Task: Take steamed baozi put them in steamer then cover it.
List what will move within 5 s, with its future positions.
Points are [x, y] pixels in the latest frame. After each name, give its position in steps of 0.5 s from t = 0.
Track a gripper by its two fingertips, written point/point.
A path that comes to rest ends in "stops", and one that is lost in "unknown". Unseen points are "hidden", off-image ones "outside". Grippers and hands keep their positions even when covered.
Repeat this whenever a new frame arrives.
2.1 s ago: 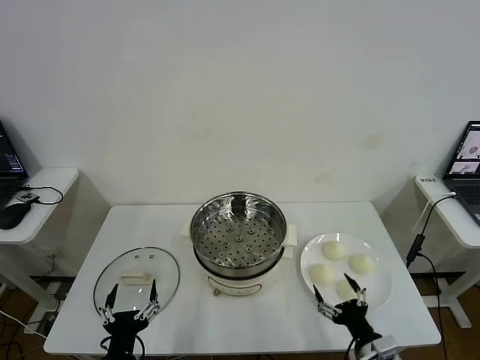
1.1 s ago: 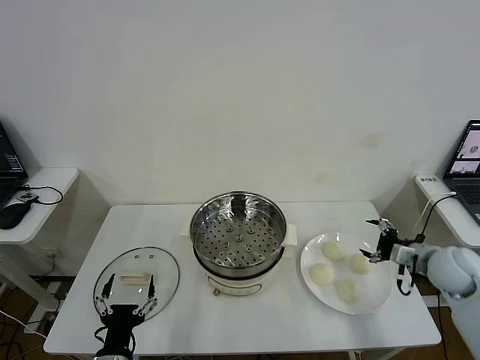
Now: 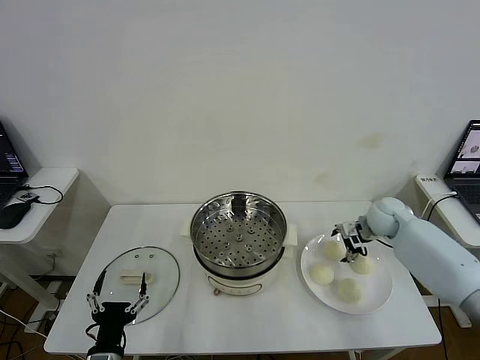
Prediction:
white baozi: [334, 250] [334, 250] [335, 246] [328, 220] [293, 200] [247, 196] [240, 208] [237, 211] stops
robot's left gripper: [104, 271]/[142, 273] [104, 271]/[142, 273] [103, 271]/[141, 272] [106, 267]/[144, 269] [103, 264]/[141, 265] [99, 265]/[138, 265] [99, 264]/[138, 264] [98, 263]/[137, 262] [97, 261]/[136, 260] stops
robot's right gripper: [332, 239]/[339, 263] [331, 242]/[338, 262] [333, 240]/[338, 256] [325, 204]/[331, 222] [275, 177]/[283, 195] [239, 195]/[252, 210] [231, 206]/[247, 217] [226, 210]/[244, 219] [230, 193]/[251, 210] [288, 186]/[302, 212] [334, 224]/[345, 252]

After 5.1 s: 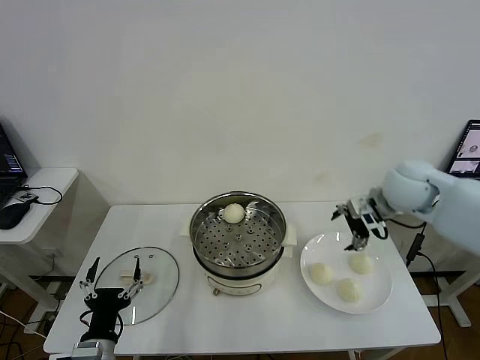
white baozi: [322, 274] [322, 274] [322, 274] [321, 273] [324, 268] [331, 236] [295, 228] [248, 229] [211, 229] stops
robot's right gripper: [337, 231]/[347, 259] [333, 256]/[343, 284] [324, 261]/[332, 288] [319, 265]/[326, 287] [323, 261]/[329, 280] [331, 220]/[336, 241] [274, 195]/[277, 217] [222, 214]/[225, 235] [213, 221]/[214, 242] [214, 217]/[217, 243] [255, 198]/[263, 225]

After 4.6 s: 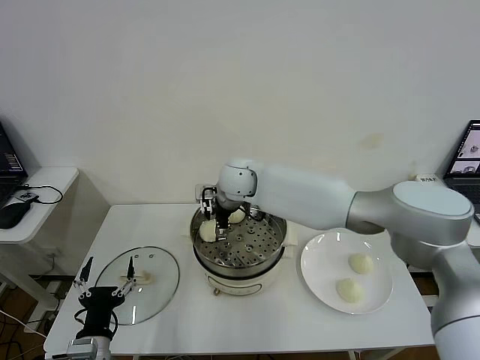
white baozi: [349, 290] [349, 290] [349, 290] [349, 290] [349, 290] [349, 290] [345, 279] [325, 234] [297, 200] [251, 217] [233, 242]
robot's right gripper: [216, 213]/[220, 240] [271, 200]/[281, 228] [339, 234]/[351, 263] [354, 265]/[366, 293] [350, 276]/[361, 304] [346, 280]/[355, 306] [348, 277]/[355, 298] [339, 227]/[345, 249] [285, 189]/[292, 211] [234, 219]/[248, 238] [225, 240]/[244, 254]

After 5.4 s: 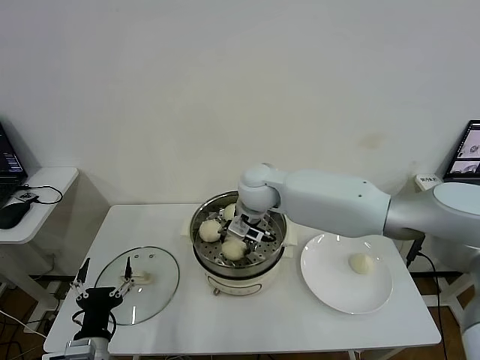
white baozi: [361, 263] [361, 263] [361, 263] [361, 263] [361, 263] [361, 263] [361, 262] [363, 257] [350, 232] [302, 207] [261, 214]
robot's right gripper: [223, 245]/[246, 258] [228, 222]/[253, 240] [290, 198]/[304, 225] [351, 232]/[360, 259] [368, 250]/[376, 276] [360, 250]/[367, 276] [360, 254]/[365, 275] [363, 253]/[368, 271] [354, 223]/[358, 241] [295, 192]/[298, 213] [258, 208]/[260, 228]

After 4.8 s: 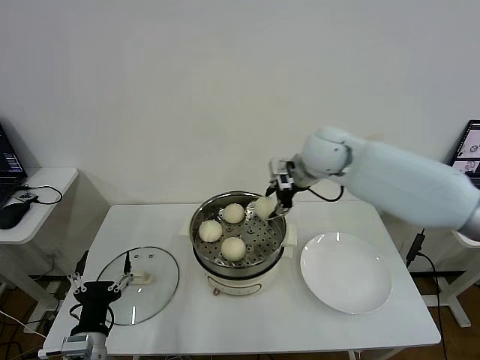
white baozi: [265, 207] [255, 223] [256, 225] stops
robot's left gripper: [86, 252]/[126, 251] [84, 251]/[124, 251] [85, 251]/[125, 251] [85, 249]/[125, 249] [88, 253]/[127, 253] [90, 260]/[129, 260] [92, 260]/[125, 271] [108, 275]/[123, 292] [119, 273]/[126, 291] [126, 265]/[131, 282] [128, 254]/[132, 272]
robot's right gripper: [266, 200]/[269, 220] [256, 217]/[259, 236] [258, 220]/[261, 239] [262, 206]/[263, 232] [275, 198]/[265, 225] [296, 200]/[274, 220] [359, 234]/[329, 241] [398, 259]/[365, 260] [408, 273]/[374, 272] [415, 281]/[380, 280] [416, 286]/[381, 285]

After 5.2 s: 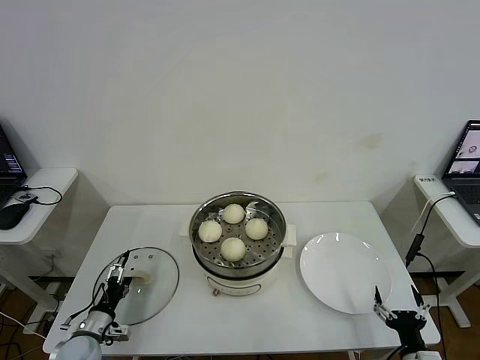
glass lid with cream handle: [137, 285] [137, 285] [133, 285] [131, 277] [139, 258] [148, 240] [184, 223] [213, 222] [237, 225] [238, 228] [238, 230]
robot's left gripper: [128, 251]/[133, 269] [130, 249]/[134, 265] [130, 258]/[132, 264] [119, 256]/[119, 258] [92, 234]/[93, 236] [125, 208]/[126, 210] [173, 193]/[174, 195] [212, 191]/[212, 193] [233, 192]/[234, 194] [235, 196]/[235, 198] [235, 200]/[235, 202]
robot's right gripper: [414, 287]/[379, 286] [409, 290]/[375, 289] [406, 289]/[372, 289] [403, 286]/[369, 286] [394, 285]/[362, 287] [384, 288]/[352, 291] [375, 288]/[343, 292] [369, 289]/[339, 293] [367, 290]/[337, 295] stops

